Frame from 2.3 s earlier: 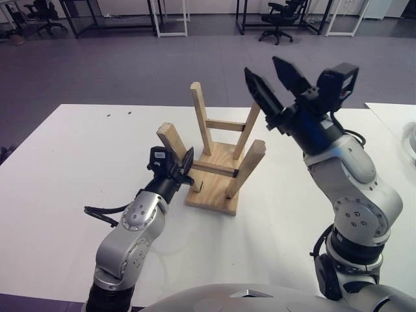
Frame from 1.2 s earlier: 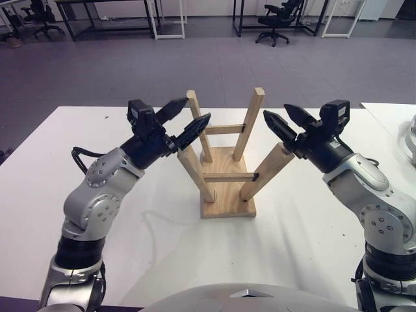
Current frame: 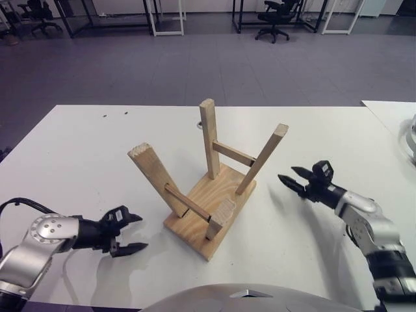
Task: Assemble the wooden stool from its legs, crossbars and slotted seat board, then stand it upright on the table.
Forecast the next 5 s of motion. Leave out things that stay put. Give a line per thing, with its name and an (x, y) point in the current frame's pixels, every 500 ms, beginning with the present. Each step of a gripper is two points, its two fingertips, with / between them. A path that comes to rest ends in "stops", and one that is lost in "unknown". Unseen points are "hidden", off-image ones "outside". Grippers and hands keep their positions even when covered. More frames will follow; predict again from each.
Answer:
wooden stool: (210, 186) (216, 182) (222, 178) (239, 172) (258, 165) (254, 165) (245, 167) (242, 159) (241, 144) (240, 129) (204, 126)
left gripper: (142, 219)/(148, 244) (149, 207)/(159, 229) (157, 195)/(171, 214) (168, 193)/(182, 213) (180, 192)/(193, 215) (192, 190)/(201, 215) (194, 192)/(200, 218) (189, 176)/(193, 197) (180, 148)/(184, 162) (171, 120)/(175, 126) (142, 98)/(139, 104)
right gripper: (278, 175)/(291, 167) (273, 192)/(287, 183) (268, 209)/(283, 200) (292, 184)/(309, 177) (324, 150)/(342, 145) (299, 165)/(308, 154) (304, 193)/(311, 177) (313, 186)/(319, 172) (312, 158)/(317, 149) (312, 130)/(316, 127) (271, 119)/(274, 113)

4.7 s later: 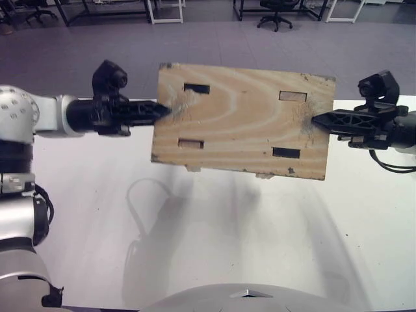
wooden stool: (239, 123) (180, 128) (202, 156) (213, 161) (209, 144) stops
left gripper: (168, 109)/(172, 111) (125, 90)/(118, 99) (154, 129)/(146, 140) (160, 138)/(155, 153) (126, 120)/(141, 133) (100, 124)/(133, 127) (95, 121)/(130, 125) (90, 121)/(127, 124) (94, 125)/(130, 126) (92, 125)/(128, 126) (98, 122)/(132, 122)
right gripper: (311, 119)/(315, 118) (244, 118)/(246, 109) (305, 78)/(325, 56) (341, 78)/(365, 57) (340, 125)/(355, 121) (336, 139)/(352, 140) (337, 134)/(353, 135) (348, 128)/(365, 130) (346, 120)/(363, 121) (342, 128)/(359, 129) (339, 131)/(355, 132)

